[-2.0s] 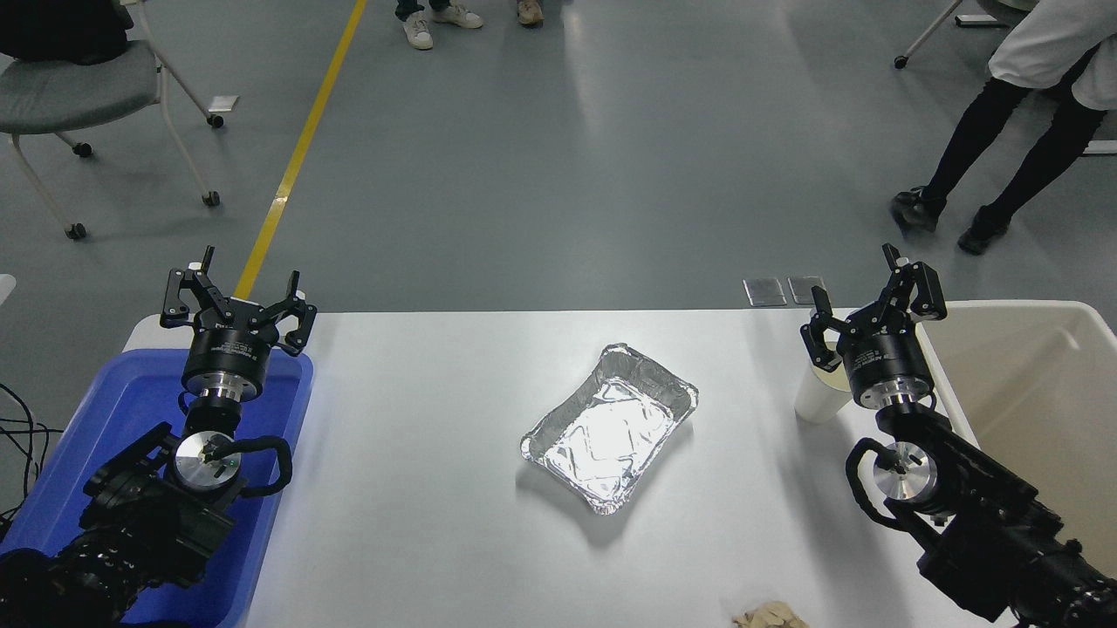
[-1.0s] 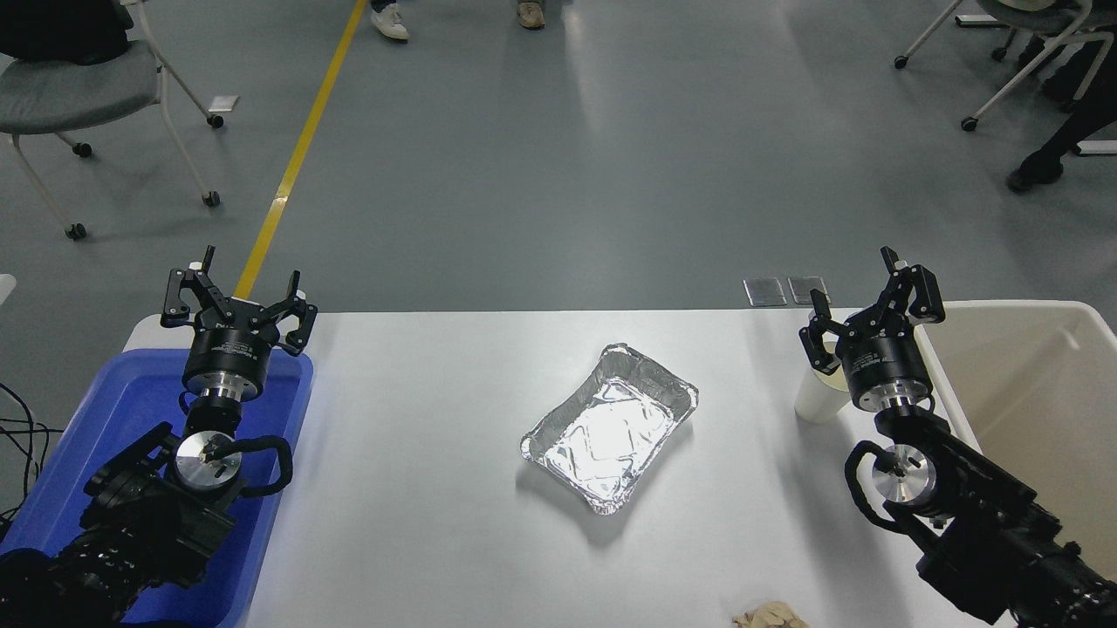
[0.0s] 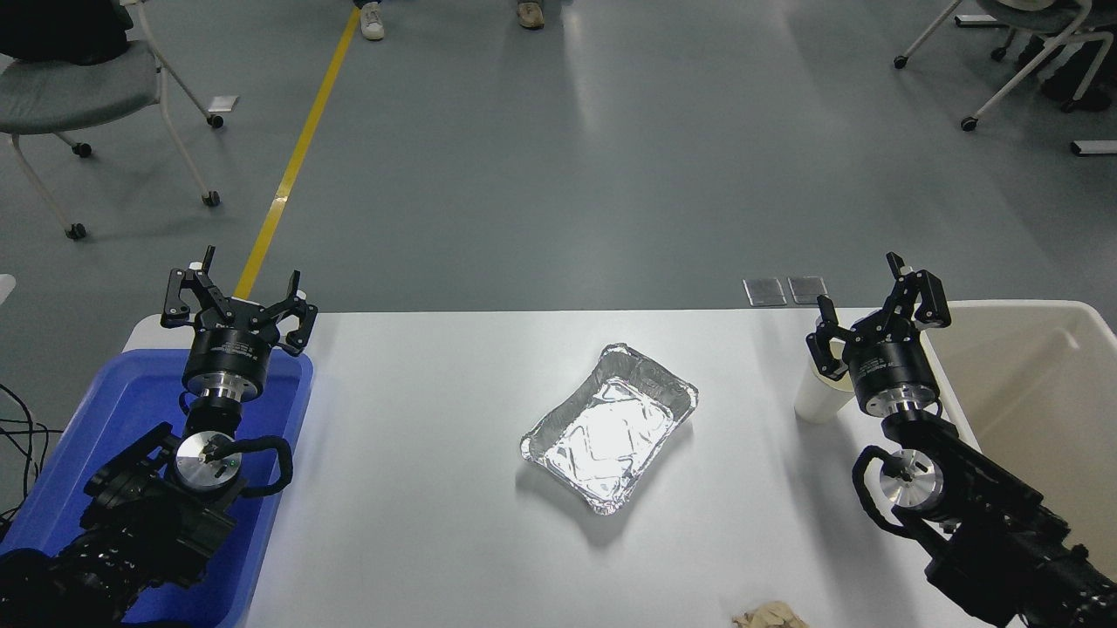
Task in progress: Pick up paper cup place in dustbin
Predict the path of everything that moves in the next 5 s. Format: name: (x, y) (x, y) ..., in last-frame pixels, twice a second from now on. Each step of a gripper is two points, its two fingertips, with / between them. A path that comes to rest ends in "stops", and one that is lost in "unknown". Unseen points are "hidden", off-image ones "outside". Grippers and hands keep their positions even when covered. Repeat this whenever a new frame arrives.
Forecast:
robot's right gripper: (887, 258)/(823, 297) (880, 241)/(830, 292) (839, 248)/(824, 309) (841, 220)/(844, 282) (778, 242)/(814, 289) (789, 260)/(855, 269) (838, 267)/(916, 256) (855, 282)/(935, 270) (828, 306)/(898, 303) (829, 346)/(896, 345) (833, 350)/(897, 352)

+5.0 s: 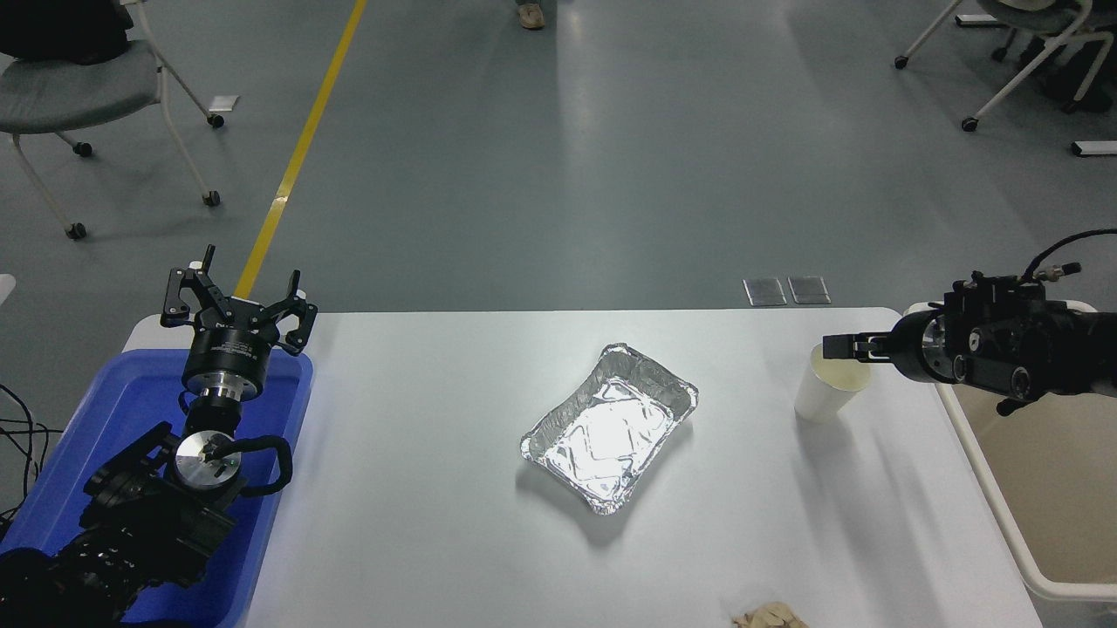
white paper cup: (831, 380) (831, 380) (829, 380) (824, 389) (825, 385) (838, 360) (865, 302) (908, 240) (984, 259) (1089, 318) hidden
robot's right gripper: (833, 350)/(897, 352) (836, 361)/(895, 365) (851, 371)/(873, 374) (861, 388)/(861, 388) (855, 384)/(855, 384) (865, 366)/(865, 366) (890, 307)/(890, 307) (934, 223)/(934, 223) (1008, 233)/(1008, 233) outside outside

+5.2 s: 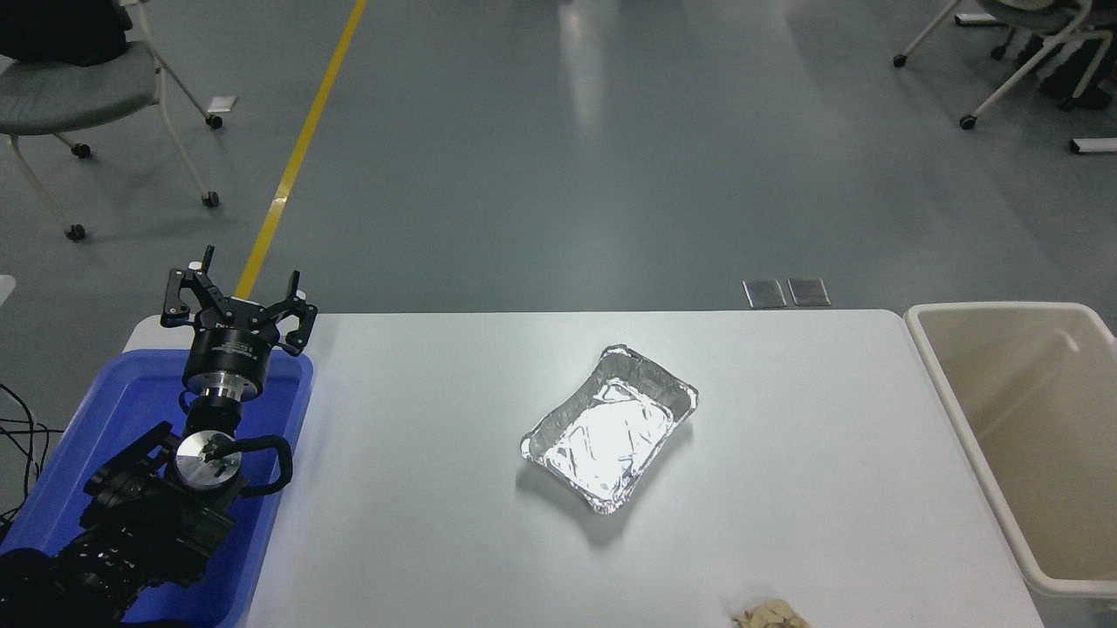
white paper cup: hidden (1101, 357) (1085, 379) (1079, 421) hidden hidden hidden hidden hidden hidden hidden
robot's right gripper: outside outside outside (1115, 442)/(1115, 442) outside outside outside (1058, 400)/(1105, 463) (967, 396)/(1024, 450) (894, 401)/(967, 438) (849, 389)/(935, 397)

